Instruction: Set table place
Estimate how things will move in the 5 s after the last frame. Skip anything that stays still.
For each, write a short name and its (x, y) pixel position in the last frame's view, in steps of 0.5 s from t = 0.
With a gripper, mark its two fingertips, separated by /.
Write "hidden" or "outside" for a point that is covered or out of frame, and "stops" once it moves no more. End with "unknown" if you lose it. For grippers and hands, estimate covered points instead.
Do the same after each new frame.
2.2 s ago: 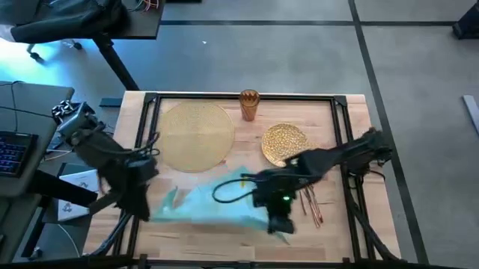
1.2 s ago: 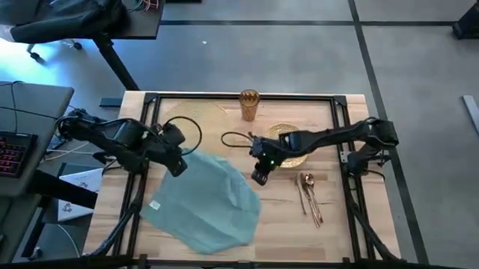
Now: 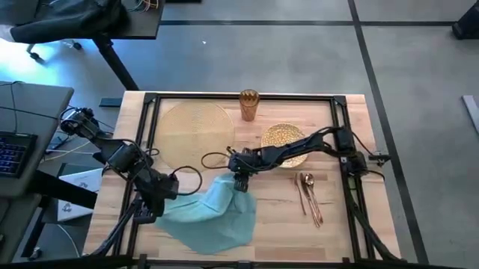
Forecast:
light blue cloth napkin: (210, 215) (212, 209) (216, 187) (223, 170) (223, 174) (224, 174) (237, 191) stops
round woven gold placemat: (195, 137) (195, 137) (195, 137) (195, 137) (195, 137) (195, 137) (203, 148) stops
left gripper: (156, 214)/(160, 209) (169, 190)/(172, 188) (179, 146)/(182, 144) (178, 131)/(181, 127) (176, 153)/(183, 144) (175, 201)/(183, 195) (184, 218)/(187, 215) (186, 187)/(195, 178) (190, 152)/(196, 144) (192, 150)/(195, 145) (193, 149)/(195, 146)
right gripper: (236, 179)/(242, 183) (247, 168)/(250, 170) (267, 136)/(269, 138) (268, 125)/(271, 129) (268, 148)/(277, 156) (264, 206)/(270, 211) (278, 226)/(282, 229) (279, 195)/(289, 203) (279, 151)/(288, 158) (278, 149)/(286, 155) (281, 149)/(284, 151)

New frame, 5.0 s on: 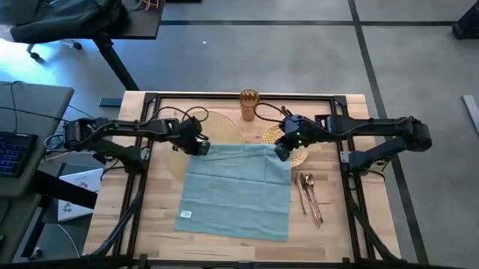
light blue cloth napkin: (237, 191) (228, 176) (229, 176) (229, 175) (229, 175) (229, 175) (229, 175) (229, 175) (236, 182) (242, 189) (242, 189)
round woven gold placemat: (204, 149) (203, 149) (203, 149) (203, 149) (203, 149) (203, 149) (203, 149) (203, 149) (207, 155) (212, 161) (212, 162)
left gripper: (193, 149)/(195, 146) (201, 120)/(203, 118) (195, 141)/(201, 135) (189, 161)/(198, 152) (175, 188)/(186, 180) (162, 214)/(174, 208) (159, 218)/(172, 214) (165, 212)/(168, 211) (171, 221)/(174, 219) (178, 229)/(181, 227) (178, 228)/(187, 227)
right gripper: (281, 149)/(284, 151) (282, 149)/(284, 152) (278, 144)/(282, 148) (275, 139)/(280, 144) (277, 155)/(285, 165) (278, 197)/(287, 205) (272, 229)/(283, 235) (268, 228)/(274, 232) (278, 235)/(283, 238) (288, 242)/(291, 244) (288, 240)/(291, 241)

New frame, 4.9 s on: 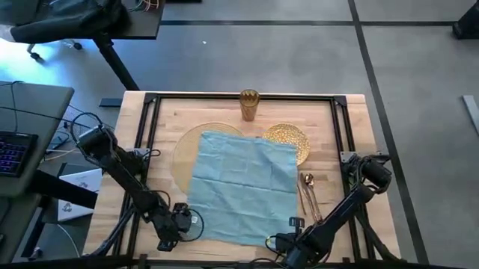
light blue cloth napkin: (242, 189) (242, 189) (242, 189) (242, 190) (239, 194) (238, 202) (237, 202) (237, 191) stops
round woven gold placemat: (212, 161) (212, 162) (213, 162) (212, 163) (208, 167) (204, 178) (202, 185) stops
left gripper: (178, 230)/(186, 228) (179, 221)/(189, 222) (183, 222)/(190, 224) (185, 224)/(187, 226) (181, 225)/(183, 226) (181, 219)/(184, 221) (184, 202)/(186, 203) (189, 166)/(192, 167) (187, 164)/(191, 166) (184, 164)/(192, 166) (179, 171)/(191, 173)
right gripper: (288, 242)/(291, 244) (288, 232)/(290, 233) (285, 227)/(288, 229) (286, 229)/(289, 230) (285, 228)/(288, 230) (284, 220)/(287, 222) (284, 203)/(287, 204) (285, 171)/(288, 171) (283, 169)/(288, 168) (283, 171)/(292, 168) (287, 178)/(299, 175)

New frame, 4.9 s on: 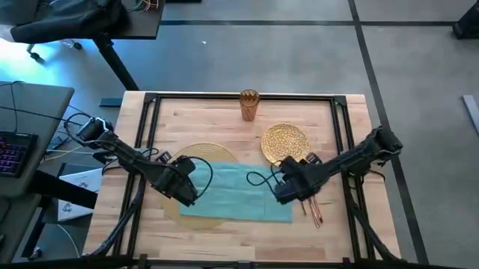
light blue cloth napkin: (237, 191) (237, 191) (237, 191) (237, 191) (234, 188) (224, 170) (222, 166) (240, 186) (246, 195) stops
round woven gold placemat: (202, 185) (202, 185) (202, 185) (202, 185) (200, 181) (192, 162) (190, 158) (191, 149) (192, 147) stops
left gripper: (180, 166)/(192, 169) (174, 190)/(186, 188) (184, 179)/(193, 177) (194, 168)/(199, 166) (200, 156)/(203, 153) (190, 138)/(193, 136) (188, 136)/(191, 133) (187, 129)/(190, 127) (185, 134)/(192, 129) (184, 158)/(194, 150) (185, 182)/(196, 174)
right gripper: (288, 172)/(300, 168) (283, 205)/(295, 204) (272, 205)/(283, 207) (262, 205)/(270, 210) (254, 207)/(262, 214) (260, 213)/(267, 221) (250, 192)/(256, 198) (263, 216)/(267, 219) (269, 227)/(272, 230) (270, 229)/(275, 232) (272, 225)/(281, 229)

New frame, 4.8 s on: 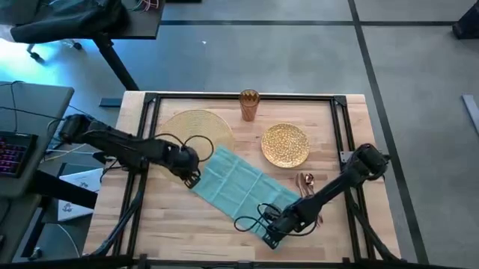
light blue cloth napkin: (246, 197) (246, 197) (246, 197) (245, 199) (240, 201) (230, 196) (230, 194) (230, 193) (231, 193) (239, 201) (239, 201)
left gripper: (184, 178)/(195, 170) (188, 186)/(198, 179) (194, 190)/(202, 184) (196, 192)/(199, 189) (191, 195)/(194, 192) (186, 198)/(189, 196) (189, 196)/(192, 194) (192, 194)/(195, 193) (189, 200)/(192, 198) (188, 223)/(191, 221) (189, 220)/(191, 219)
right gripper: (270, 229)/(277, 233) (274, 221)/(285, 225) (278, 223)/(287, 225) (282, 216)/(285, 218) (278, 199)/(281, 202) (247, 175)/(250, 178) (232, 194)/(238, 200) (218, 213)/(225, 221) (220, 213)/(227, 221) (234, 230)/(238, 234) (236, 226)/(239, 228)

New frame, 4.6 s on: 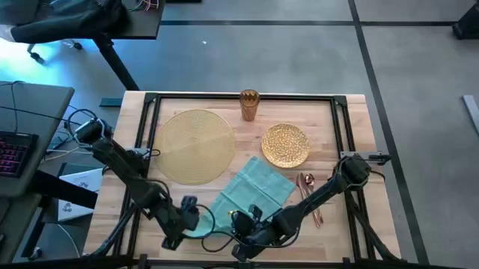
light blue cloth napkin: (241, 203) (239, 200) (237, 197) (233, 192) (223, 157) (217, 118) (216, 136) (217, 184) (217, 208) (217, 204) (216, 200)
round woven gold placemat: (195, 146) (195, 146) (195, 146) (195, 146) (195, 146) (195, 146) (194, 147) (194, 152) (196, 161) (196, 165) (196, 165)
left gripper: (189, 229)/(192, 227) (189, 218)/(191, 216) (189, 207)/(191, 206) (187, 191)/(189, 189) (184, 133)/(186, 130) (184, 99)/(185, 96) (187, 142)/(189, 140) (190, 210)/(192, 209) (188, 230)/(190, 228) (190, 201)/(192, 200) (192, 182)/(194, 183)
right gripper: (237, 235)/(240, 237) (235, 224)/(238, 226) (234, 213)/(236, 216) (230, 194)/(233, 196) (227, 129)/(229, 131) (234, 97)/(236, 99) (236, 141)/(238, 143) (238, 208)/(240, 210) (240, 223)/(242, 226) (231, 190)/(233, 192) (232, 180)/(235, 183)

